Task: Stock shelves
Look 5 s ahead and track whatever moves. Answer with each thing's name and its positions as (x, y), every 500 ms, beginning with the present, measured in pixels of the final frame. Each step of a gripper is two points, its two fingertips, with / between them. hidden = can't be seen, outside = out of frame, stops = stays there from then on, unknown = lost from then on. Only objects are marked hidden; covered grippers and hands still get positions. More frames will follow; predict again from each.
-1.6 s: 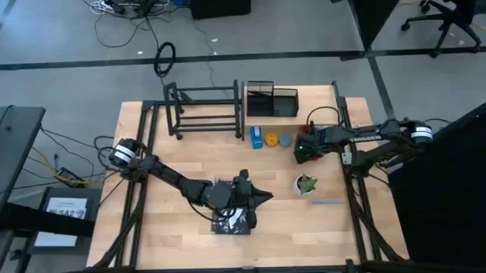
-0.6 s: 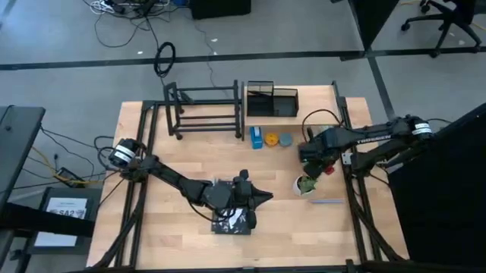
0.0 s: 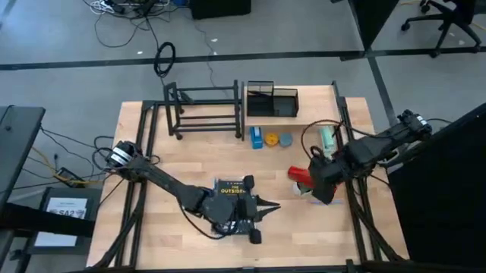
red stapler: (312, 180) (263, 185) (213, 190) (184, 193) stops
left gripper: (279, 204)/(281, 207) (260, 198)/(262, 201) (240, 193)/(242, 196) (229, 188)/(231, 191) (229, 185)/(231, 188) (229, 183)/(231, 185) (233, 177)/(234, 180) (234, 176)/(235, 178) (235, 179)/(237, 181) stops
right gripper: (307, 184)/(311, 174) (261, 190)/(263, 179) (214, 195)/(215, 184) (196, 191)/(196, 179) (219, 172)/(220, 157) (281, 158)/(289, 144) (313, 154)/(326, 144) (317, 141)/(333, 137) (319, 134)/(334, 132) stops

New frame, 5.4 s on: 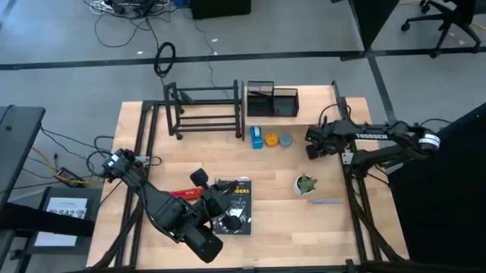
mint green stapler: hidden (313, 146) (304, 184) (318, 228) (331, 235) stops
left gripper: (236, 180)/(238, 183) (237, 181)/(239, 184) (240, 192)/(242, 194) (245, 208)/(247, 212) (249, 217)/(251, 219) (253, 217)/(254, 219) (257, 215)/(258, 217) (256, 219)/(257, 221) stops
right gripper: (321, 134)/(330, 133) (311, 149)/(319, 145) (304, 189)/(309, 182) (316, 234)/(317, 224) (325, 240)/(325, 230) (308, 218)/(311, 206) (284, 189)/(292, 174) (278, 155)/(291, 148) (278, 147)/(292, 142) (277, 141)/(292, 138) (276, 140)/(292, 135)

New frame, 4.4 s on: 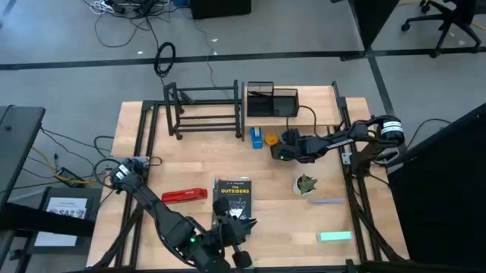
round grey-blue container: (286, 140) (284, 138) (283, 137) (282, 135) (281, 133) (280, 132) (280, 132) (278, 132) (276, 132) stops
round yellow container: (271, 139) (270, 139) (269, 139) (269, 139) (268, 136) (267, 133) (266, 133) (265, 132) (263, 130) hidden hidden
right gripper: (277, 142)/(292, 138) (277, 140)/(292, 136) (276, 138)/(291, 133) (275, 137)/(290, 131) (275, 135)/(289, 129) (274, 133)/(289, 127) (273, 133)/(288, 127) (271, 133)/(285, 127) (268, 133)/(283, 127) (266, 136)/(279, 128) (266, 136)/(280, 129)

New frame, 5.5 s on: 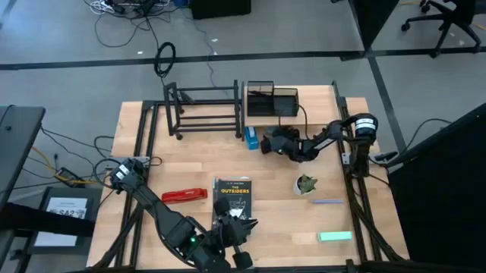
round grey-blue container: (270, 133) (264, 133) (260, 135) (260, 148) (268, 168) (291, 209) (305, 225) stops
left gripper: (257, 219)/(258, 222) (257, 220)/(258, 223) (257, 220)/(258, 223) (257, 220)/(258, 223) (258, 221)/(259, 223) (258, 221)/(259, 223) (258, 219)/(260, 221) (255, 213)/(257, 217) (237, 198)/(244, 203) (237, 165)/(248, 174) (240, 149)/(251, 156)
right gripper: (263, 136)/(276, 128) (257, 138)/(269, 127) (253, 140)/(264, 127) (251, 154)/(260, 140) (258, 175)/(268, 159) (283, 218)/(286, 201) (297, 235)/(298, 216) (297, 235)/(299, 212) (288, 241)/(290, 213) (282, 244)/(285, 218) (280, 246)/(283, 221)

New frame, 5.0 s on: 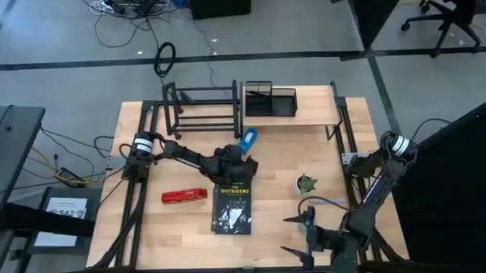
blue tape dispenser: (247, 141) (250, 140) (253, 140) (255, 139) (256, 138) (257, 138) (257, 138) (257, 138) (256, 139) (256, 139) (259, 151)
left gripper: (240, 149)/(251, 156) (243, 145)/(254, 151) (246, 142)/(257, 147) (248, 142)/(261, 149) (250, 145)/(265, 153) (249, 157)/(263, 165) (239, 179)/(250, 187) (232, 190)/(243, 201) (232, 190)/(243, 201) (232, 190)/(243, 201) (236, 192)/(248, 204)
right gripper: (280, 246)/(283, 221) (280, 247)/(283, 221) (279, 247)/(283, 221) (279, 247)/(282, 220) (279, 240)/(283, 215) (279, 211)/(287, 192) (271, 171)/(283, 158) (258, 152)/(272, 139) (254, 149)/(268, 139) (253, 146)/(263, 140) (259, 160)/(267, 153)

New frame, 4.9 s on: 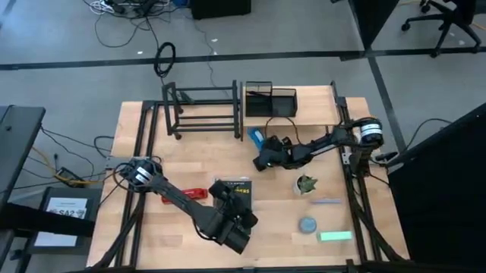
blue tape dispenser: (258, 140) (263, 195) (214, 212) (185, 220) stops
left gripper: (234, 190)/(245, 201) (244, 202)/(257, 215) (236, 212)/(250, 228) (232, 218)/(246, 236) (232, 218)/(247, 236) (234, 218)/(246, 238) (234, 216)/(245, 236) (245, 195)/(258, 213) (237, 187)/(253, 200) (233, 174)/(248, 190) (233, 174)/(248, 191)
right gripper: (257, 149)/(266, 143) (270, 203)/(273, 193) (220, 217)/(221, 208) (191, 224)/(190, 214) (191, 224)/(190, 208) (240, 220)/(245, 199) (296, 171)/(306, 152) (274, 167)/(283, 152) (259, 147)/(271, 138) (259, 143)/(271, 134) (272, 155)/(283, 144)

